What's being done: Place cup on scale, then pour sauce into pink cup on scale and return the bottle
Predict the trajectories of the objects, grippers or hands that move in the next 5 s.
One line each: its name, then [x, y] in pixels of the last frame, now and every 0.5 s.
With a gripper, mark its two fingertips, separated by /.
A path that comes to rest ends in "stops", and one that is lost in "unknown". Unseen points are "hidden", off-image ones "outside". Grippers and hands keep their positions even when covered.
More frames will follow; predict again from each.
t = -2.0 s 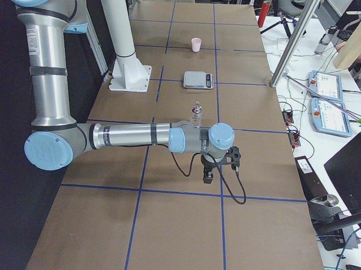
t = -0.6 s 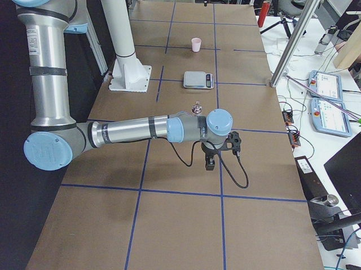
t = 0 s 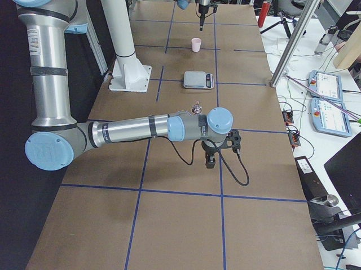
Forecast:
pink cup: [196, 44] [196, 44] [196, 44] [197, 44] [199, 43] [198, 50] [195, 61] [194, 69] [195, 70] stops
robot's left gripper: [201, 28]/[200, 32] [198, 35]/[197, 40] [198, 38]/[196, 42] [197, 40]/[196, 43] [198, 41]/[198, 41] [203, 42]/[203, 42] [195, 58]/[195, 58] [192, 65]/[192, 65] [194, 66]/[194, 67] stops
robot's right gripper: [206, 145]/[208, 164] [206, 145]/[208, 164] [206, 145]/[208, 164] [206, 145]/[208, 164] [207, 145]/[208, 164] [207, 141]/[209, 159] [205, 136]/[209, 153] [204, 134]/[208, 151] stops

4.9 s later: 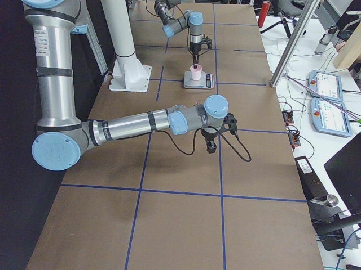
robot's left gripper: [195, 68]/[195, 69] [196, 65]/[196, 67] [202, 57]/[202, 59] [204, 54]/[204, 56] [205, 51]/[206, 53] [207, 49]/[208, 51] [208, 47]/[209, 48] stops
robot's right gripper: [205, 132]/[209, 149] [204, 130]/[209, 146] [197, 119]/[200, 136] [187, 108]/[187, 123] [183, 107]/[184, 120] [184, 107]/[184, 119] [186, 109]/[185, 121] [188, 113]/[187, 125] [188, 113]/[188, 124] stops

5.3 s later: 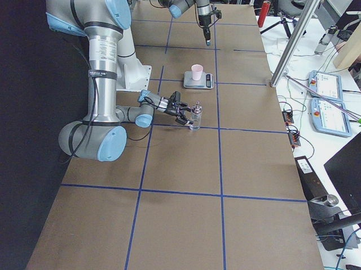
clear glass sauce bottle: [196, 117] [196, 117] [196, 117] [196, 117] [196, 115] [197, 109] [198, 103] [198, 94] [198, 85] [198, 77] [200, 79]
robot's left gripper: [208, 45]/[209, 46] [208, 44]/[209, 46] [208, 44]/[209, 46] [208, 44]/[209, 46] [208, 44]/[209, 46] [207, 44]/[208, 45] [207, 42]/[208, 44] [208, 33]/[209, 35] [210, 26]/[210, 28] [212, 20]/[212, 22] [212, 19]/[212, 21]
robot's right gripper: [193, 113]/[193, 123] [195, 113]/[195, 124] [198, 114]/[197, 125] [199, 114]/[198, 125] [199, 116]/[199, 125] [200, 114]/[200, 122] [202, 102]/[203, 109] [203, 89]/[205, 94] [201, 82]/[203, 85] [200, 81]/[203, 80] [202, 83]/[206, 78]

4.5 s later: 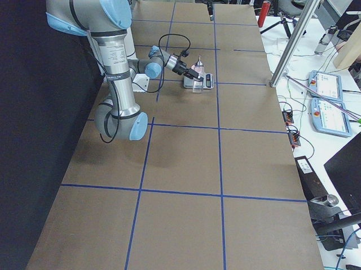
clear glass sauce bottle: [198, 77] [200, 79] [202, 80] [203, 80] [204, 79] [205, 77] [205, 74] [206, 71] [205, 73] [204, 76] [203, 79]
robot's right gripper: [200, 81]/[203, 80] [201, 83]/[205, 78] [203, 84]/[207, 79] [205, 85]/[209, 78] [206, 83]/[210, 74] [206, 81]/[210, 72] [207, 79]/[210, 69] [207, 76]/[211, 66] [207, 76]/[211, 67] [206, 81]/[210, 73] [205, 83]/[208, 78]

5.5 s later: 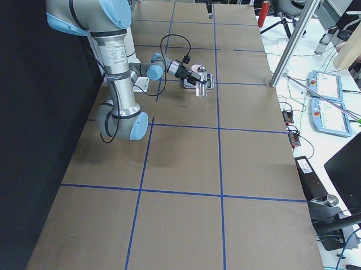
clear glass sauce bottle: [201, 82] [201, 87] [200, 94] [200, 102] [199, 106] [198, 110] [197, 113] stops
robot's right gripper: [204, 87]/[206, 84] [203, 92]/[205, 91] [203, 95]/[203, 98] [203, 102]/[203, 109] [203, 106]/[201, 114] [202, 110]/[201, 118] [202, 112]/[200, 120] [201, 111]/[199, 121] [200, 111]/[197, 122] [194, 109]/[192, 120] [186, 117]/[184, 128]

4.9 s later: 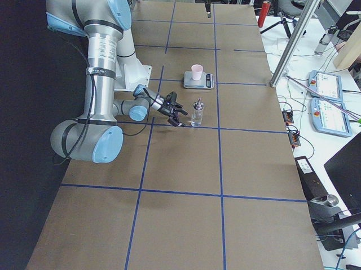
robot's left gripper: [210, 17]/[210, 19] [210, 17]/[210, 19] [210, 17]/[210, 19] [213, 15]/[213, 17] [221, 6]/[219, 8] outside outside/[213, 1] outside outside stops
robot's right gripper: [187, 115]/[185, 126] [181, 124]/[180, 135] [186, 128]/[185, 140] [199, 132]/[200, 145] [218, 141]/[222, 156] [226, 145]/[235, 160] [222, 147]/[230, 164] [220, 146]/[229, 164] [218, 150]/[226, 167] [213, 151]/[220, 170] [208, 154]/[214, 172]

